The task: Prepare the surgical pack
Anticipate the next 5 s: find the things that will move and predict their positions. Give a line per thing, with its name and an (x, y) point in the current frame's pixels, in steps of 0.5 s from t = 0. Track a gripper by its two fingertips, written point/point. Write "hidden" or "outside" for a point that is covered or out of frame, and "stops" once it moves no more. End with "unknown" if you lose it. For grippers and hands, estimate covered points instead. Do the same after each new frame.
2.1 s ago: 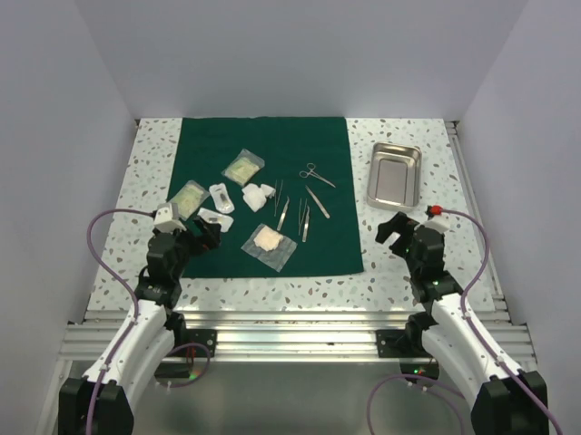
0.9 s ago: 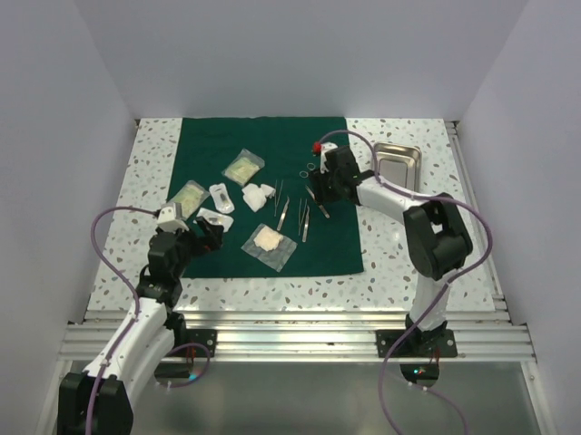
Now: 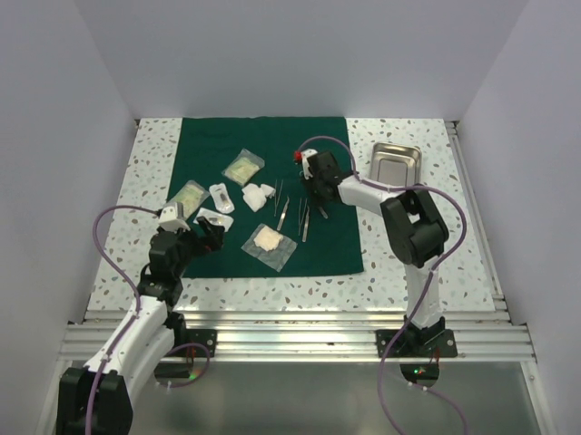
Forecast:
straight steel tweezers: (317, 202) (335, 191) (376, 169) (375, 180) stops
ring-handled steel forceps: (315, 175) (315, 175) (315, 175) (315, 175) (315, 175) (315, 175) (315, 175) (316, 174) (328, 169) (360, 156) (340, 161)
robot's right gripper: (314, 200)/(316, 199) (332, 185)/(335, 184) (377, 163)/(379, 164) (376, 177)/(383, 178) (358, 151)/(370, 150) (316, 175)/(326, 168) (315, 175)/(323, 169) (318, 178)/(319, 177) (335, 166)/(335, 166) (385, 157)/(385, 157) (372, 152)/(382, 153)

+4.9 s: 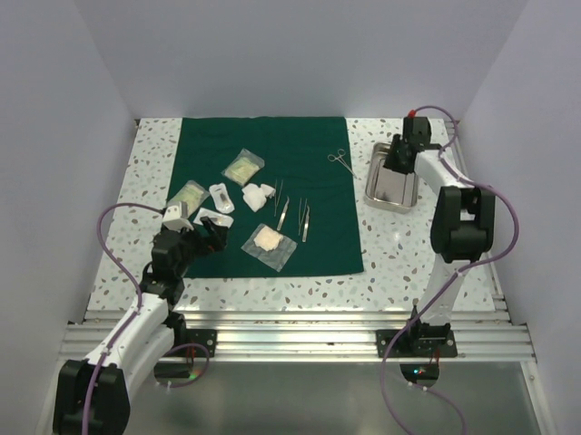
ring-handled steel forceps: (340, 161) (340, 161) (340, 161) (339, 162) (341, 158) (374, 163) (392, 173) (390, 179) stops
robot's right gripper: (385, 166)/(392, 168) (342, 154)/(352, 152) (341, 170)/(348, 167) (341, 170)/(344, 169) (343, 169)/(343, 169) (366, 156)/(366, 156) (393, 178)/(393, 179) (387, 181)/(392, 183) (325, 179)/(335, 178) (304, 204)/(316, 203) (306, 218)/(317, 217)

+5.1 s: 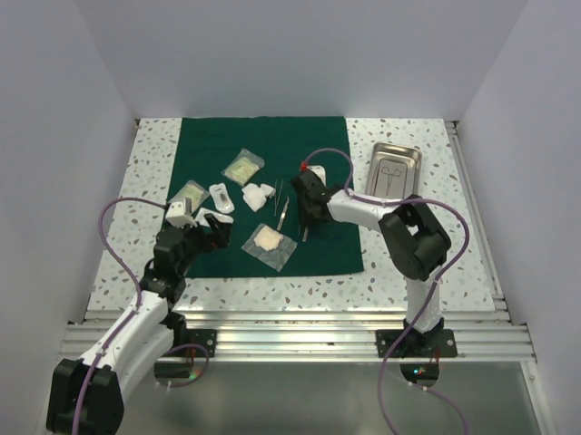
flat steel tweezers: (307, 224) (316, 218) (363, 176) (382, 173) (382, 180) stops
thin V-shaped tweezers: (302, 216) (302, 216) (302, 216) (302, 216) (302, 216) (302, 216) (303, 216) (304, 217) (349, 186) (381, 171) (379, 179)
robot's right gripper: (306, 218)/(317, 217) (311, 218)/(312, 218) (364, 171)/(365, 171) (386, 171)/(387, 171) (381, 177)/(388, 179) (326, 181)/(337, 181) (295, 214)/(310, 214) (302, 220)/(304, 220) (335, 191)/(335, 191) (384, 169)/(385, 169) (371, 175)/(380, 177)

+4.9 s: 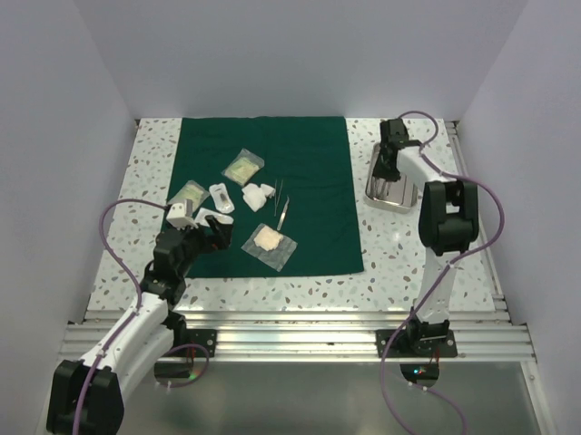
curved-tip steel tweezers: (283, 214) (283, 214) (286, 214) (289, 214) (322, 190) (374, 168) (383, 175) (382, 179) (382, 179) (382, 179) hidden
thin V-shaped tweezers: (278, 197) (278, 197) (278, 197) (278, 197) (278, 197) (278, 197) (278, 197) hidden hidden (289, 194) (297, 187)
robot's left gripper: (205, 227)/(231, 225) (205, 227)/(231, 225) (205, 227)/(231, 225) (205, 227)/(232, 225) (205, 227)/(232, 225) (214, 227)/(240, 228) (253, 205)/(280, 211) (269, 205)/(289, 209) (276, 208)/(280, 209) (277, 215)/(277, 215) (296, 203)/(296, 203)
robot's right gripper: (379, 177)/(386, 179) (304, 189)/(315, 189) (283, 204)/(296, 205) (287, 203)/(294, 203) (310, 192)/(310, 192) (393, 150)/(393, 150) (384, 167)/(387, 168) (384, 163)/(394, 165) (387, 149)/(396, 151) (351, 164)/(369, 169) (309, 172)/(326, 178)

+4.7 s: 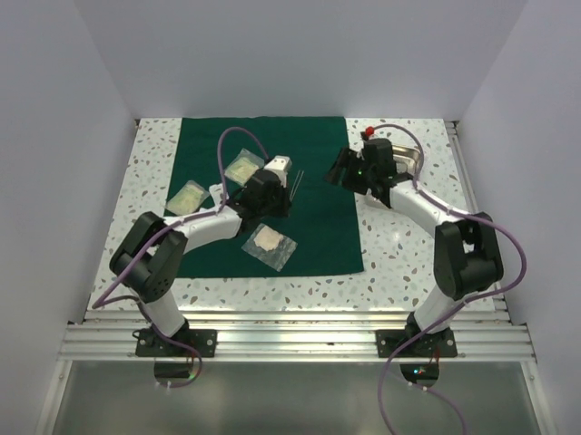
thin V-shaped tweezers: (295, 187) (299, 188) (303, 189) (306, 186) (332, 175) (375, 167) (380, 177) (385, 186) stops
small white gauze pad: hidden hidden hidden hidden hidden hidden hidden (268, 190) (268, 190) (268, 190) (279, 183)
robot's left gripper: (290, 204)/(290, 204) (300, 204)/(300, 204) (300, 203)/(300, 203) (303, 199)/(303, 199) (287, 188)/(308, 191) (258, 188)/(284, 189) (247, 189)/(273, 190) (236, 191)/(262, 190) (227, 203)/(251, 200) (221, 203)/(245, 198) (221, 203)/(245, 198)
robot's right gripper: (324, 178)/(342, 184) (301, 169)/(318, 175) (294, 176)/(310, 182) (300, 184)/(303, 185) (326, 178)/(328, 179) (379, 172)/(382, 173) (383, 184)/(392, 186) (344, 163)/(357, 164) (284, 187)/(299, 189) (265, 187)/(278, 190) (264, 190)/(267, 190)

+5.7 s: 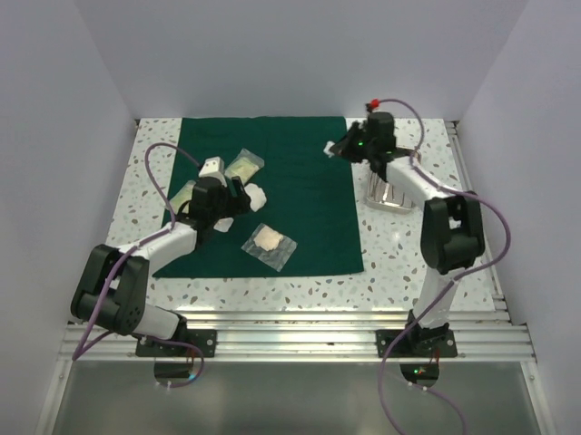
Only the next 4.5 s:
small white gauze pad: (330, 149) (379, 158) (378, 167) (379, 169) hidden (379, 169) stops
white gauze pad: (255, 195) (255, 195) (255, 195) (255, 194) (259, 195) (269, 193) (271, 193) (294, 183) (357, 168) (381, 166)
robot's left gripper: (225, 202)/(249, 198) (227, 203)/(251, 199) (237, 196)/(255, 193) (248, 199)/(251, 198) (254, 197)/(254, 197) (266, 191)/(266, 191) (267, 192)/(267, 192) (253, 192)/(269, 192) (244, 195)/(263, 193) (242, 196)/(262, 194)
robot's right gripper: (331, 150)/(331, 151) (377, 158)/(377, 158) (374, 160)/(384, 166) (380, 138)/(390, 143) (322, 162)/(335, 166) (285, 178)/(299, 182) (274, 189)/(277, 190) (285, 185)/(285, 185) (367, 155)/(367, 155) (387, 152)/(389, 154)

